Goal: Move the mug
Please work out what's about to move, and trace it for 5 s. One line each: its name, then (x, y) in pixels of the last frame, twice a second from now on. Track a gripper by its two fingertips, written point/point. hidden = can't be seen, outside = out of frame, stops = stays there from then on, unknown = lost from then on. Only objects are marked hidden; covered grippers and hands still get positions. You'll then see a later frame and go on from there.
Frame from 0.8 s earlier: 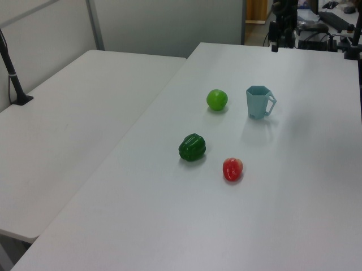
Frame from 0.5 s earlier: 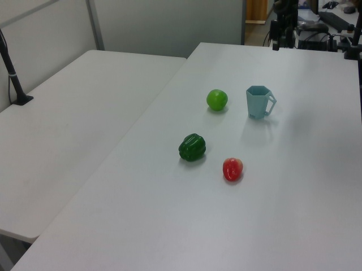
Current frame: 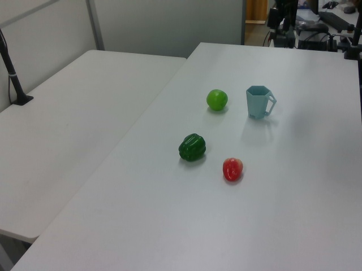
teal hexagonal mug: (260, 102) (260, 102) (260, 102) (260, 102) (260, 102) (260, 102) (260, 102) (258, 102) (256, 102) (254, 95) (257, 74)
gripper: (285, 30)/(273, 39) (279, 40)/(269, 49) (272, 55)/(265, 65) (281, 69)/(273, 79) (282, 86)/(275, 95) (281, 93)/(274, 102) (277, 100)/(271, 108) (276, 104)/(272, 109) (275, 105)/(273, 108) (273, 102)/(271, 104) (272, 80)/(269, 82)

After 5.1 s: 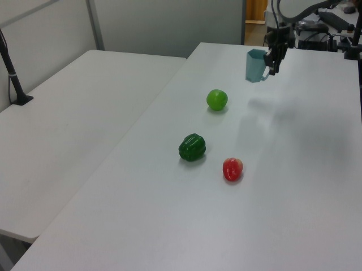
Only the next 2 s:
teal hexagonal mug: (258, 66) (270, 63) (270, 71) stops
gripper: (275, 72)/(273, 75) (286, 69)/(283, 71) (286, 76)/(283, 78) (289, 73)/(279, 79) (285, 59)/(274, 68)

